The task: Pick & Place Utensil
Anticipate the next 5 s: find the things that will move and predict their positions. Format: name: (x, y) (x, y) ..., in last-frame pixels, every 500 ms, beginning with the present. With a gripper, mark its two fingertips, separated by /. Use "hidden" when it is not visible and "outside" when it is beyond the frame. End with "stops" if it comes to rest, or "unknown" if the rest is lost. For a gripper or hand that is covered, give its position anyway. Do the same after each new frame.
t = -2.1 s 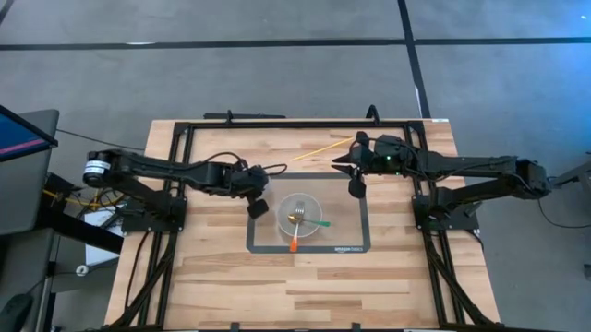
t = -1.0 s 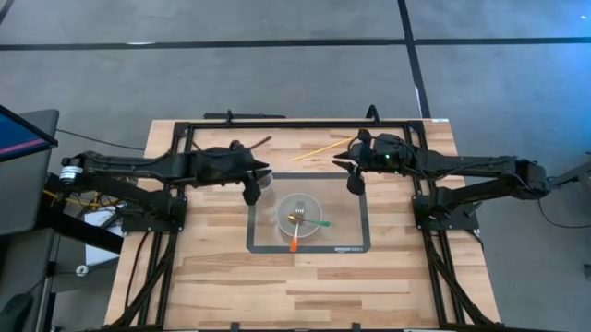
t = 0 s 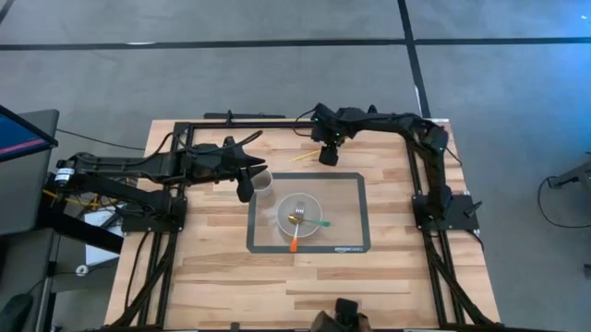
yellow straw: (323, 149) (312, 141) (300, 133) (289, 125) (259, 160) (250, 164) (253, 165) (257, 160) stops
robot's left gripper: (266, 161)/(268, 166) (266, 161)/(267, 166) (265, 162)/(267, 167) (257, 163)/(260, 168) (233, 160)/(236, 165) (232, 160)/(234, 165) (232, 160)/(234, 164) (232, 160)/(235, 165) (231, 159)/(234, 164) (232, 178)/(233, 184) (229, 178)/(229, 183)
robot's right gripper: (324, 152)/(327, 143) (320, 156)/(321, 150) (319, 149)/(319, 149) (291, 133)/(291, 133) (255, 159)/(255, 159) (248, 160)/(248, 160) (250, 166)/(251, 162) (260, 160)/(262, 151) (331, 175)/(331, 167) (364, 171)/(365, 164) (365, 184)/(365, 177)

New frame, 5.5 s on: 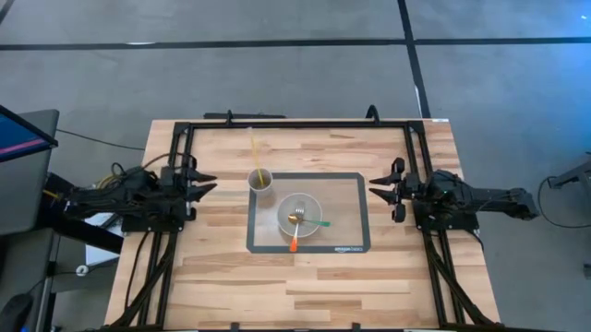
robot's left gripper: (216, 178)/(216, 184) (227, 185)/(227, 190) (234, 189)/(234, 194) stops

